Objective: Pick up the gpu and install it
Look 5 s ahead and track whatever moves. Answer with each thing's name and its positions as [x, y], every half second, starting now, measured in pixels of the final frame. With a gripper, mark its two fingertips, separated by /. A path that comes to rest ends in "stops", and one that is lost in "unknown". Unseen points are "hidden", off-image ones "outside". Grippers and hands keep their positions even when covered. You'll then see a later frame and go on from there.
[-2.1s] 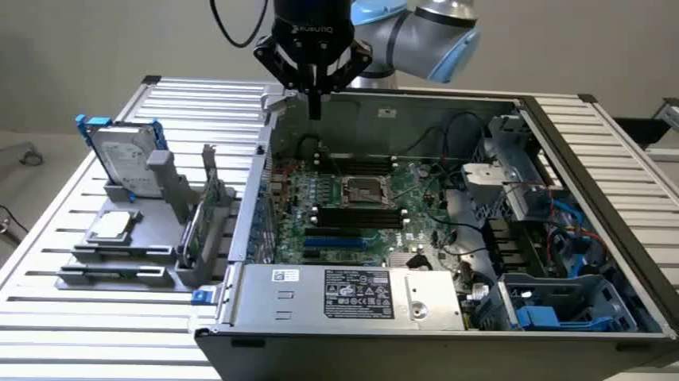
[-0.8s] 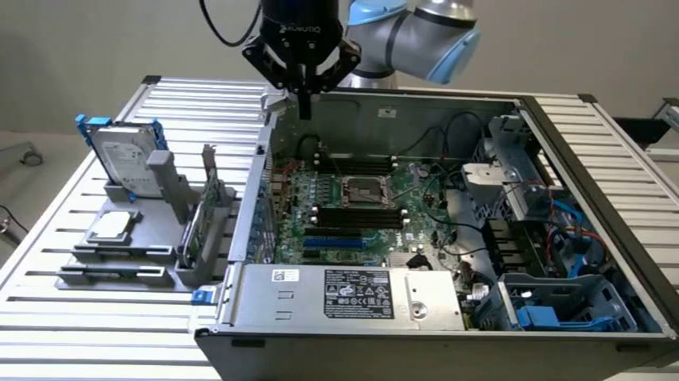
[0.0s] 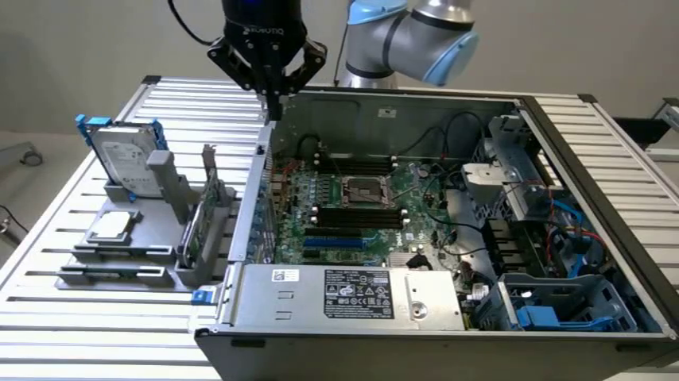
gripper: [275, 115]/[274, 115] [256, 117]/[256, 117] [238, 119]/[238, 119] [220, 121]/[219, 121] [202, 123]/[201, 123] [186, 125]/[186, 125] stops

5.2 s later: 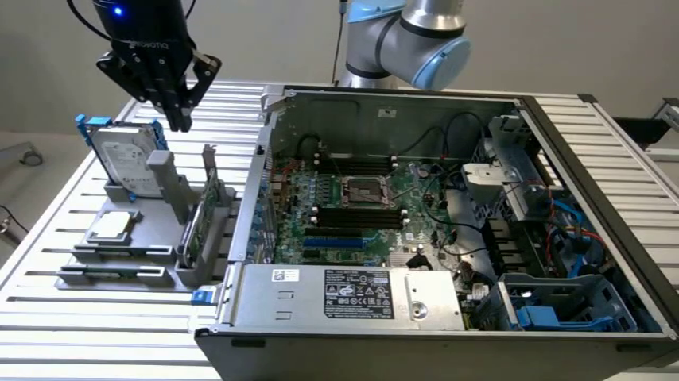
gripper: [183, 127]/[180, 127] [190, 127]/[173, 126] [192, 127]/[171, 126] [194, 127]/[167, 125] [194, 127]/[167, 125] [194, 127]/[167, 125] [194, 127]/[167, 125] [194, 130]/[167, 128] [192, 136]/[165, 134] [191, 143]/[165, 141] [191, 153]/[164, 151]

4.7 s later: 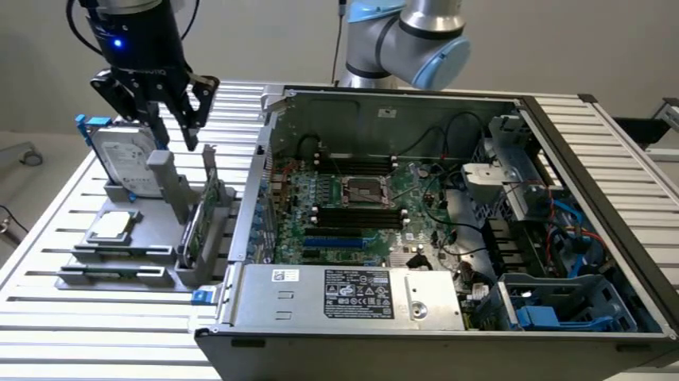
gripper: [191, 146]/[165, 144] [189, 158]/[163, 156] [187, 172]/[159, 170] [187, 181]/[160, 179] [193, 186]/[166, 185] [196, 191]/[170, 189] [198, 195]/[172, 194] [200, 200]/[174, 198] [201, 204]/[176, 203] [203, 208]/[178, 207] [205, 212]/[180, 211]

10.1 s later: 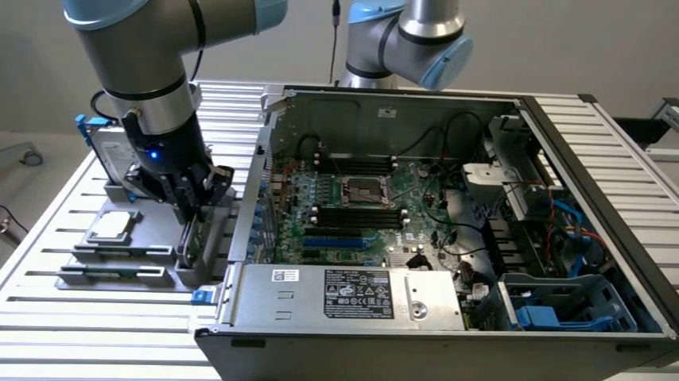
green graphics card: [202, 219] [201, 219] [201, 219] [200, 218] [199, 217] [198, 213] [196, 210] [194, 202] [191, 193] [188, 183] [187, 173]
gripper: [201, 216]/[190, 216] [201, 216]/[190, 216] [202, 216]/[191, 216] [203, 215]/[192, 215] [203, 212]/[191, 211] [202, 207]/[190, 207] [200, 202]/[188, 201] [197, 194]/[185, 194] [193, 183]/[180, 183] [189, 171]/[176, 171] [185, 162]/[172, 162]

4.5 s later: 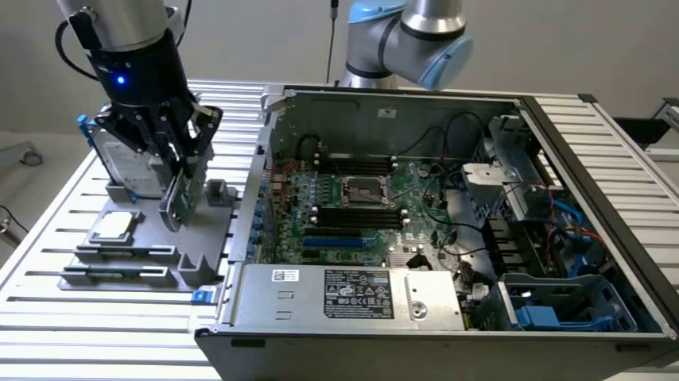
green graphics card: [188, 183] [187, 173] [185, 163] [184, 153] [190, 147] [208, 145] [225, 144] [240, 143] [262, 141] [283, 144] [295, 146]
gripper: [189, 171]/[176, 171] [185, 162]/[172, 162] [184, 156]/[171, 156] [184, 142]/[170, 142] [193, 130]/[178, 130] [211, 129]/[197, 128] [230, 125]/[215, 125] [248, 120]/[233, 119] [268, 121]/[253, 120] [289, 124]/[275, 123] [310, 130]/[296, 130]

